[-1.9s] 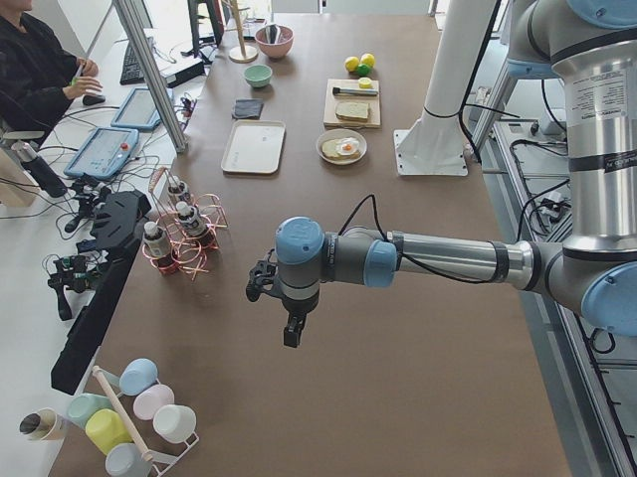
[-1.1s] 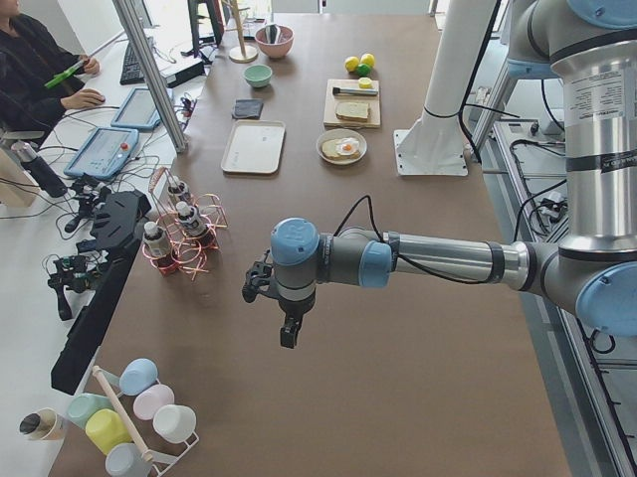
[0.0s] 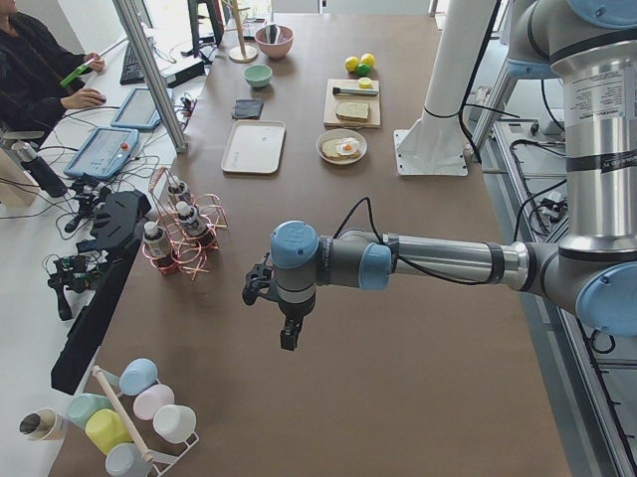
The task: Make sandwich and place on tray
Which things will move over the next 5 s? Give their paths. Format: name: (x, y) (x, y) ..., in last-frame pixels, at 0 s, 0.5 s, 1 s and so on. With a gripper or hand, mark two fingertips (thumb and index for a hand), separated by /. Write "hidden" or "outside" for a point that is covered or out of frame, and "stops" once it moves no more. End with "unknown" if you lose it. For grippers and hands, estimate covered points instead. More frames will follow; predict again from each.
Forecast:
hand on the left: (96, 91)/(105, 96) (96, 91)/(105, 96) (96, 91)/(105, 96) (96, 91)/(105, 96) (96, 91)/(105, 96) (96, 91)/(105, 96) (96, 91)/(105, 96) (96, 91)/(105, 96) (96, 91)/(105, 96) (100, 86)/(111, 90) (110, 76)/(122, 78)
robot's left gripper: (293, 345)/(304, 311) (293, 346)/(304, 312) (293, 346)/(304, 312) (293, 346)/(304, 313) (293, 347)/(304, 313) (294, 347)/(305, 314) (294, 347)/(305, 313) (293, 346)/(304, 313) (293, 346)/(304, 312) (288, 342)/(299, 308) (272, 327)/(286, 295)
robot's right gripper: (324, 10)/(326, 3) (324, 10)/(326, 3) (324, 10)/(326, 3) (324, 10)/(326, 3) (324, 10)/(326, 3) (324, 10)/(326, 3) (324, 10)/(326, 3) (324, 10)/(326, 3) (324, 10)/(326, 3) (321, 9)/(323, 2) (313, 12)/(312, 5)

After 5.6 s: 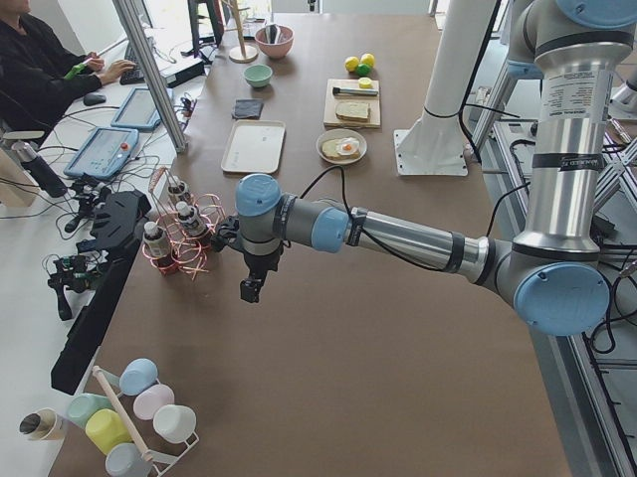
hand on the left: (121, 65)/(135, 64) (105, 76)/(117, 77) (93, 85)/(104, 87) (109, 73)/(122, 74) (118, 65)/(132, 65) (108, 67)/(121, 69) (98, 69)/(110, 74) (94, 74)/(105, 80) (94, 81)/(105, 87) (94, 88)/(105, 93) (95, 91)/(105, 96)
robot's left gripper: (254, 298)/(272, 270) (256, 282)/(272, 254) (254, 270)/(271, 243) (246, 259)/(266, 235) (246, 254)/(265, 230) (248, 248)/(267, 224) (251, 239)/(267, 216) stops
robot's right gripper: (311, 16)/(309, 9) (309, 28)/(307, 23) (305, 42)/(305, 37) (312, 53)/(313, 49) (319, 67)/(320, 62) (327, 80)/(328, 75) (336, 91)/(336, 85) (344, 102)/(344, 95) (347, 107)/(347, 101) (349, 109)/(350, 103) (350, 111)/(351, 106)

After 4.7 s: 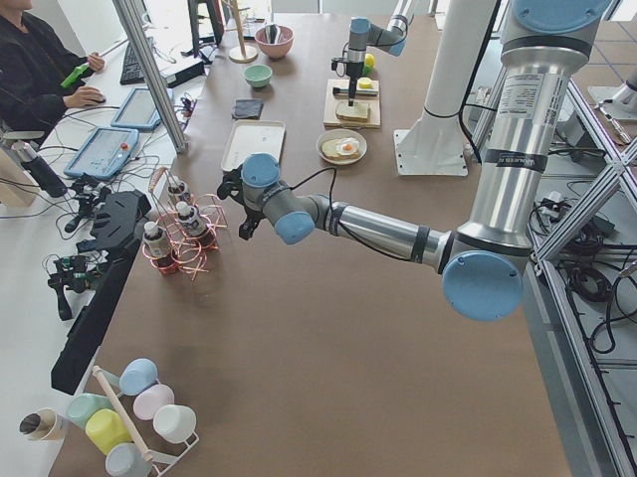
plain bread slice: (352, 111) (352, 111) (351, 110) (350, 109) (346, 105) (344, 111) (344, 122) (343, 132) (342, 137) stops
hand on the left: (95, 90)/(105, 95) (95, 91)/(105, 96) (96, 91)/(105, 96) (96, 91)/(105, 96) (96, 91)/(105, 96) (101, 83)/(113, 86) (109, 71)/(122, 73) (115, 62)/(128, 63) (95, 82)/(107, 84) (92, 88)/(103, 91) (94, 89)/(104, 94)
robot's right gripper: (350, 110)/(350, 104) (350, 111)/(351, 106) (350, 110)/(351, 108) (349, 106)/(349, 105) (344, 98)/(344, 98) (339, 103)/(339, 103) (341, 116)/(341, 116) (343, 126)/(343, 126) (342, 131)/(342, 131) stops

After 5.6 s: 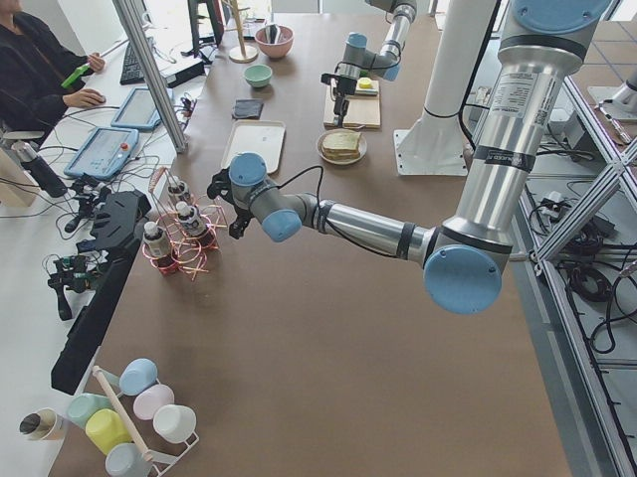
hand on the left: (96, 91)/(105, 96) (96, 90)/(105, 95) (92, 85)/(103, 89) (87, 77)/(99, 81) (61, 52)/(71, 53) (35, 26)/(43, 24) (14, 6)/(21, 2) (20, 20)/(29, 18) (49, 54)/(57, 54) (72, 80)/(80, 81) outside
robot's left gripper: (239, 232)/(256, 210) (244, 203)/(256, 180) (278, 157)/(284, 135) (296, 144)/(303, 123) (312, 157)/(318, 136) (332, 164)/(337, 145) (335, 162)/(338, 149) (335, 161)/(337, 151) (340, 162)/(342, 154) (341, 163)/(343, 156) (338, 167)/(340, 159)
robot's right gripper: (331, 125)/(336, 126) (311, 106)/(318, 107) (285, 67)/(292, 66) (283, 47)/(290, 40) (307, 36)/(309, 26) (320, 28)/(320, 18) (323, 26)/(322, 16) stops

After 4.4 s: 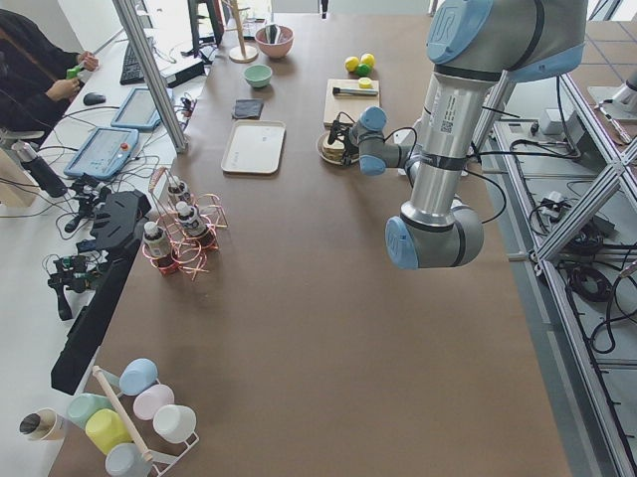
plain bread slice: (341, 142) (341, 142) (341, 142) (342, 142) (344, 141) (346, 138) (347, 134) (346, 129) (338, 121) (324, 114) (291, 113)
round white plate: (341, 147) (341, 147) (341, 147) (342, 147) (344, 146) (346, 143) (348, 139) (346, 134) (338, 125) (324, 118) (291, 117)
bread slice with fried egg: (341, 148) (341, 148) (341, 148) (342, 148) (344, 147) (346, 144) (348, 140) (346, 135) (338, 126) (324, 119) (291, 118)
robot's left gripper: (341, 163)/(343, 155) (338, 166)/(340, 158) (338, 169)/(340, 162) (339, 170)/(340, 164) (341, 167)/(341, 166) (339, 166)/(339, 165) (340, 162)/(341, 161) (344, 155)/(344, 154) (341, 142)/(341, 141) (326, 139)/(326, 138) (299, 139)/(299, 138)

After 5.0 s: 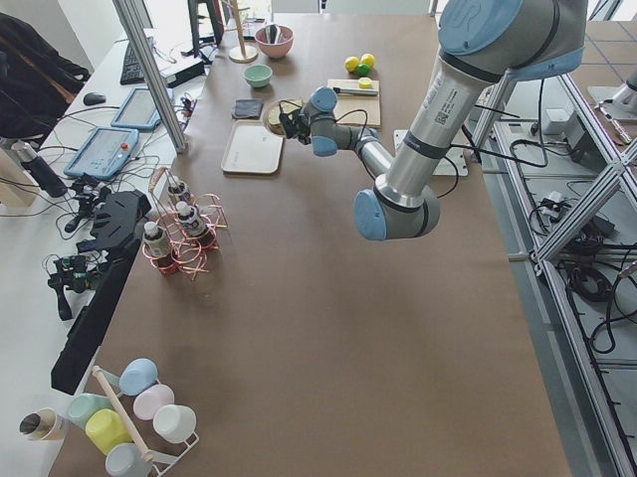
plain bread slice: (288, 113) (260, 119) (251, 124) (252, 131) (252, 136) stops
round white plate: (288, 117) (261, 122) (252, 128) (253, 134) (253, 140) stops
bread slice with fried egg: (288, 118) (261, 123) (252, 129) (253, 136) (253, 141) stops
robot's left gripper: (297, 139)/(296, 138) (269, 139)/(268, 138) (257, 148)/(256, 147) (261, 153)/(260, 152) (262, 155)/(262, 154) (263, 159)/(261, 155) (261, 160)/(255, 142) (257, 161)/(252, 140) (252, 165)/(253, 143) (238, 173)/(246, 153) (228, 197)/(241, 176)

